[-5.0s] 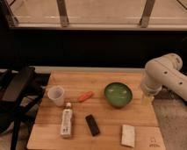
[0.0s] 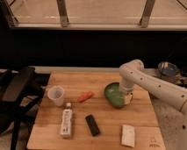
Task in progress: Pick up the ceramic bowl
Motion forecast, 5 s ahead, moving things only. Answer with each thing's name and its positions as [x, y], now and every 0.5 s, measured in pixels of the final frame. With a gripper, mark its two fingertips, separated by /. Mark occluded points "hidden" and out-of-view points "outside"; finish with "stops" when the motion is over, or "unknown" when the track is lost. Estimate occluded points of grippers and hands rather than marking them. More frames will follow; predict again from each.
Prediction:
robot's right gripper: [126, 105]/[120, 92] [129, 109]/[121, 95] [127, 110]/[119, 97] [126, 110]/[118, 98] [124, 109]/[117, 98] [123, 109]/[116, 97] [122, 109]/[115, 97] [122, 109]/[114, 97] [121, 109]/[114, 97] [121, 110]/[112, 95] [121, 110]/[114, 97]

